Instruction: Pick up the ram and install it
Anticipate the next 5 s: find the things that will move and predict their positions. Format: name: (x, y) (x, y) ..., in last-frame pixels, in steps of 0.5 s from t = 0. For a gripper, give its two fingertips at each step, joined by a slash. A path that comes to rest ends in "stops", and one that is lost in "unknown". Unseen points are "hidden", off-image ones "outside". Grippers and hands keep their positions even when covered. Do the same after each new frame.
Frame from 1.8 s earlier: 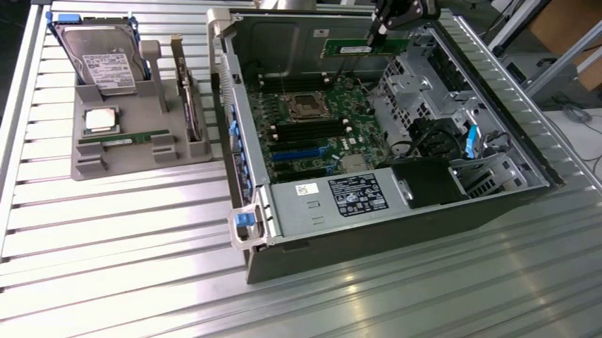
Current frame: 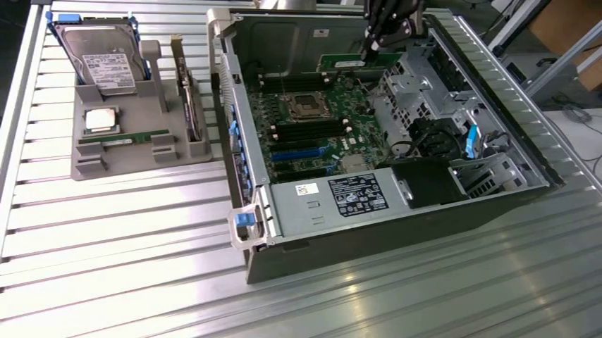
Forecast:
green RAM stick: (360, 61) (359, 63) (357, 66) (357, 68) (355, 70) (355, 71) (354, 73) (353, 76) (352, 78) stops
gripper: (365, 55)/(366, 56) (364, 58)/(365, 59) (363, 60)/(364, 61) (362, 62)/(363, 63) (361, 64)/(362, 65) (361, 66)/(361, 66) (360, 68)/(360, 69) (359, 70)/(359, 71) (358, 73)/(358, 74) stops

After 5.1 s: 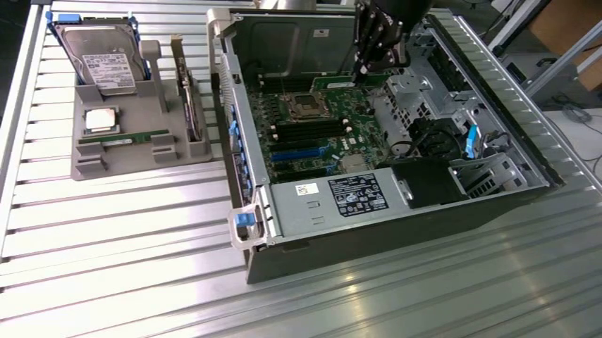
green RAM stick: (350, 83) (350, 84) (349, 86) (348, 88) (346, 90) (346, 93) (345, 95) (344, 97) (343, 99) stops
gripper: (356, 77)/(356, 78) (355, 79)/(355, 80) (354, 80)/(355, 81) (353, 83)/(354, 84) (352, 86)/(352, 86) (351, 88)/(351, 89) (350, 90)/(351, 91) (349, 92)/(350, 93) (348, 95)/(349, 95) stops

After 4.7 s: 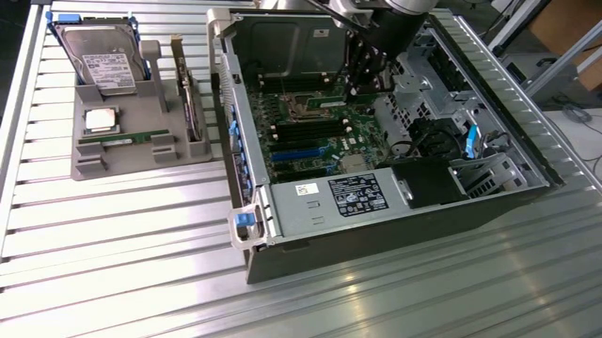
green RAM stick: (341, 101) (341, 103) (340, 105) (340, 106) (339, 108) (339, 110) (338, 112) (337, 113) (336, 114) (335, 115) (329, 117)
gripper: (347, 98)/(347, 98) (346, 99)/(346, 100) (345, 101)/(346, 102) (345, 103)/(345, 104) (344, 104)/(344, 105) (343, 106)/(344, 107) (343, 108)/(343, 109) (342, 109)/(342, 110) (342, 110)/(342, 111) (340, 111)/(340, 112) (335, 113)/(336, 114)

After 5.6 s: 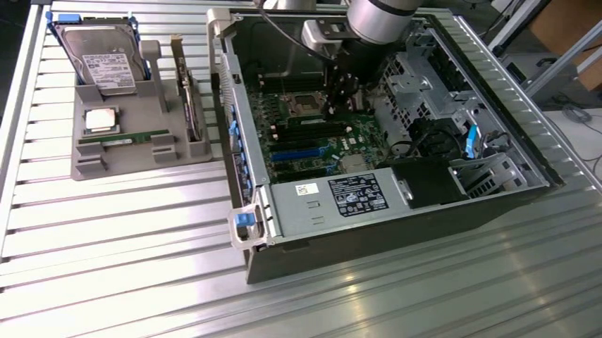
green RAM stick: (322, 119) (320, 122) (319, 124) (318, 125) (316, 126) stops
gripper: (328, 115)/(328, 116) (325, 118)/(325, 119) (324, 120)/(324, 121) (323, 122)/(323, 123) (322, 124)/(322, 125) stops

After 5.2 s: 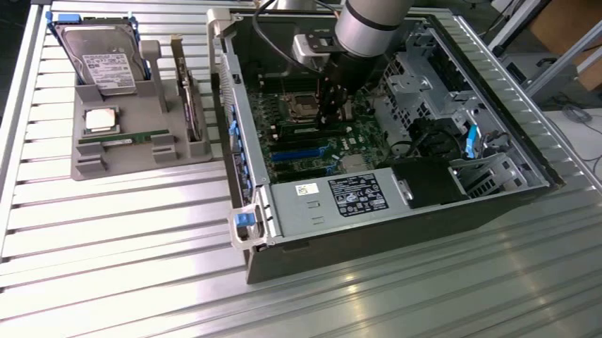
gripper: (320, 126)/(320, 126) (320, 126)/(320, 127) (319, 127)/(320, 128) (318, 122)/(321, 132) (318, 121)/(322, 133) (319, 116)/(324, 128) (321, 111)/(326, 123) (322, 109)/(326, 120) (329, 114)/(329, 114) (342, 113)/(342, 114) (351, 113)/(352, 113)

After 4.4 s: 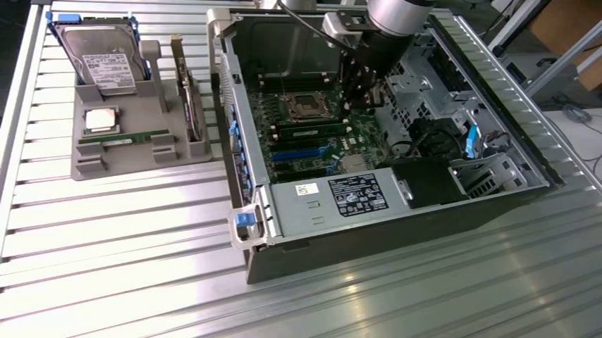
gripper: (339, 113)/(339, 114) (350, 113)/(350, 113) (359, 110)/(359, 111) (366, 109)/(366, 109) (372, 107)/(372, 107) (377, 101)/(377, 101) (380, 95)/(380, 96) stops

